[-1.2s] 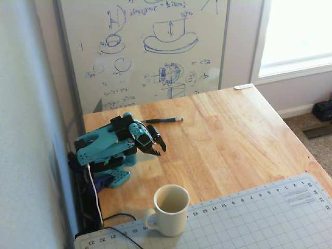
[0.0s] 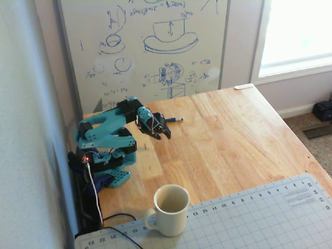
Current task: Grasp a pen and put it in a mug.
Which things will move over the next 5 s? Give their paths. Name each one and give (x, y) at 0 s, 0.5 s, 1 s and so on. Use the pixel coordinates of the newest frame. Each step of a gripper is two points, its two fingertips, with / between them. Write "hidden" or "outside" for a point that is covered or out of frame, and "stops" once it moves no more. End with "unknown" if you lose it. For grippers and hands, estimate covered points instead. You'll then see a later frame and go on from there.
blue and black pen: (162, 120) (162, 120) (162, 120) (162, 120) (162, 120) (172, 118) (184, 115) (199, 116) (195, 141) (183, 170) (181, 193)
gripper: (163, 140)/(169, 139) (175, 121)/(181, 128) (174, 113)/(177, 123) (174, 115)/(177, 125) (174, 116)/(175, 119) (174, 116)/(174, 118) (182, 110)/(183, 112) (205, 102)/(206, 103) (199, 130)/(198, 131) (183, 148)/(181, 149) (188, 181)/(186, 182)

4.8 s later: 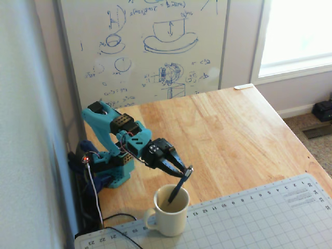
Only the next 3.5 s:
blue and black pen: (179, 186) (184, 202) (167, 210) stops
gripper: (187, 175)/(185, 176) (194, 178)/(189, 182) (210, 149)/(209, 150) (207, 128)/(207, 127) (184, 135)/(184, 134) (170, 149)/(171, 149) (162, 156)/(162, 156) (162, 156)/(162, 156)

